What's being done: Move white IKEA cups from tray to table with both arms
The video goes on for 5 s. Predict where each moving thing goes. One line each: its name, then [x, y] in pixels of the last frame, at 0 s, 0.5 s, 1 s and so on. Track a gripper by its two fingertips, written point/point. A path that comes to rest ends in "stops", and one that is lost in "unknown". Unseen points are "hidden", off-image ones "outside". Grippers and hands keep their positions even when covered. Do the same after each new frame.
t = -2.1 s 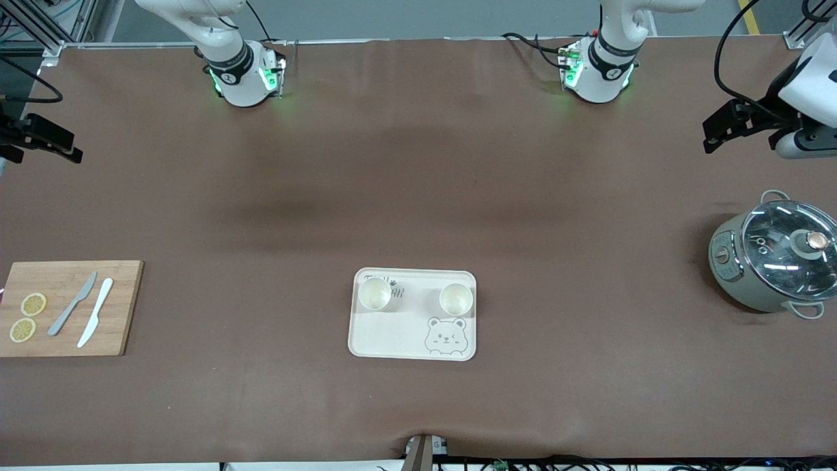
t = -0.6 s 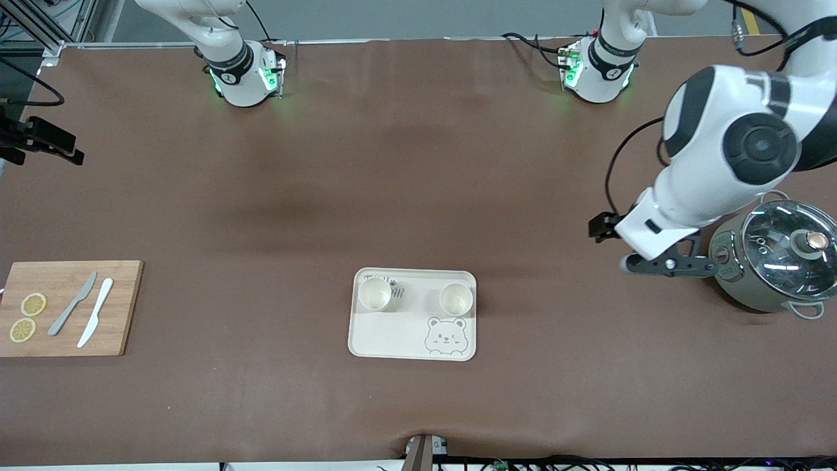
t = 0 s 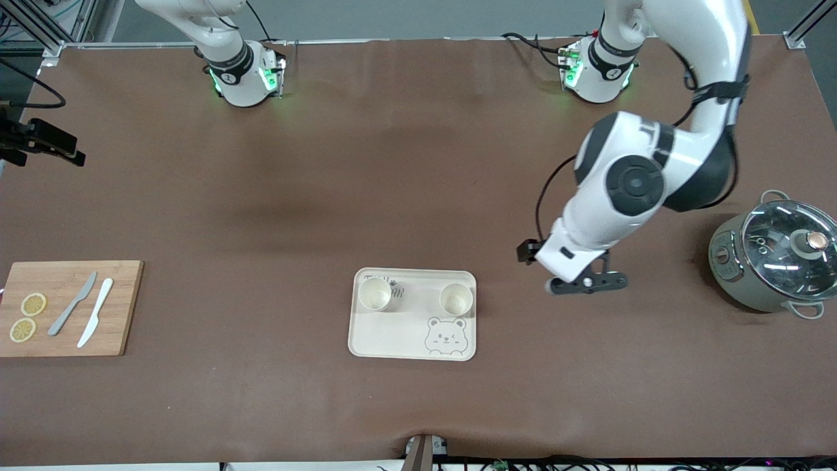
white cup: [455, 298] [455, 298] [455, 298] [456, 292] [473, 297] [547, 295] [637, 286] [619, 281] stops
white cup: [375, 293] [375, 293] [375, 293] [375, 293] [375, 293] [375, 293] [375, 293] [375, 293] [375, 292] [336, 292] [242, 274]
robot's left gripper: [528, 260]/[571, 257] [477, 286]/[516, 281] [463, 296]/[492, 294] [461, 294]/[476, 293] [470, 301]/[471, 300] [581, 296]/[582, 296] [646, 290]/[648, 290] [627, 285]/[630, 285] [633, 295]/[662, 294] [665, 271]/[706, 267] [696, 241]/[745, 238]
robot's right gripper: [28, 161]/[82, 161] [35, 167]/[88, 167] [68, 198]/[118, 197] [134, 248]/[179, 247] [212, 261]/[250, 269] [284, 272]/[315, 287] [330, 277]/[360, 294] [350, 278]/[373, 291] [367, 285]/[367, 286] [326, 284]/[327, 284] [217, 268]/[218, 268]

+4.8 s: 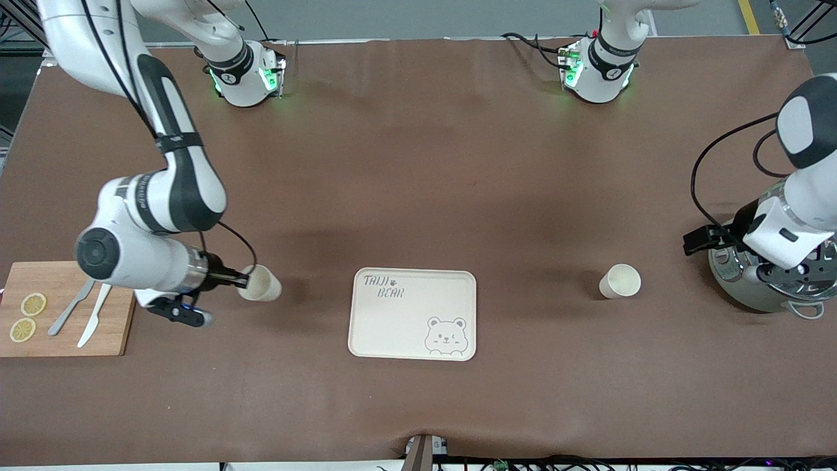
white cup: [260, 284] [205, 255] [192, 247] stops
robot's left gripper: [688, 251]/[735, 248] [714, 219]/[767, 216] [721, 172]/[778, 169] [718, 147]/[775, 144] [724, 137]/[782, 133] [734, 121]/[793, 117] [733, 121]/[792, 117] [733, 122]/[792, 118] [733, 123]/[792, 119] [733, 124]/[792, 120] [729, 131]/[788, 127]
robot's right gripper: [244, 279]/[245, 279] [185, 249]/[186, 249] [175, 247]/[176, 247] [156, 251]/[179, 250] [94, 261]/[140, 255] [60, 201]/[112, 200] [43, 147]/[98, 147] [44, 157]/[98, 157] [41, 160]/[96, 160] [35, 159]/[91, 160] [34, 159]/[90, 160]

